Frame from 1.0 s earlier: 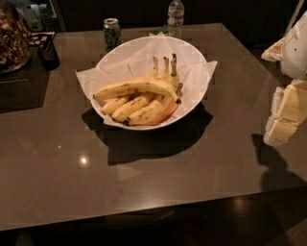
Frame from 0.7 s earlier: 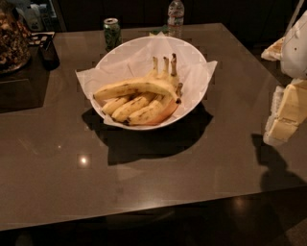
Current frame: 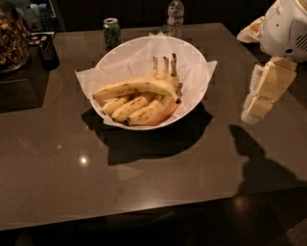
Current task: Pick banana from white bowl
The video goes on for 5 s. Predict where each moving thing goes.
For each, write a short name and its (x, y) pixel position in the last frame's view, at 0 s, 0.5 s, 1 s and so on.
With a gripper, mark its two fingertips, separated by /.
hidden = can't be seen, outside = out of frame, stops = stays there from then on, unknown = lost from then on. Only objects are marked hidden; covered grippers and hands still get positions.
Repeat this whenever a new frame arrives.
robot gripper: (249, 120)/(238, 38) (228, 100)/(216, 22) (217, 98)/(204, 25) (191, 89)/(177, 22) (179, 86)/(166, 21) (174, 85)/(162, 20) (162, 92)/(154, 26) (151, 98)/(144, 38) (149, 100)/(146, 43) (144, 107)/(141, 56) (139, 108)/(138, 68)

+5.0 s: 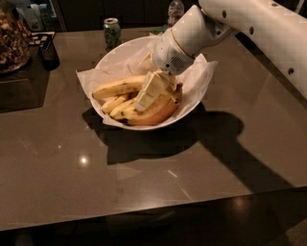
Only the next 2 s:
long yellow banana: (135, 86) (134, 87) (134, 90) (141, 84) (144, 77)
robot gripper: (139, 108)/(138, 68) (136, 101)/(135, 74) (137, 96)/(135, 77) (143, 90)/(141, 70) (147, 84)/(145, 61)

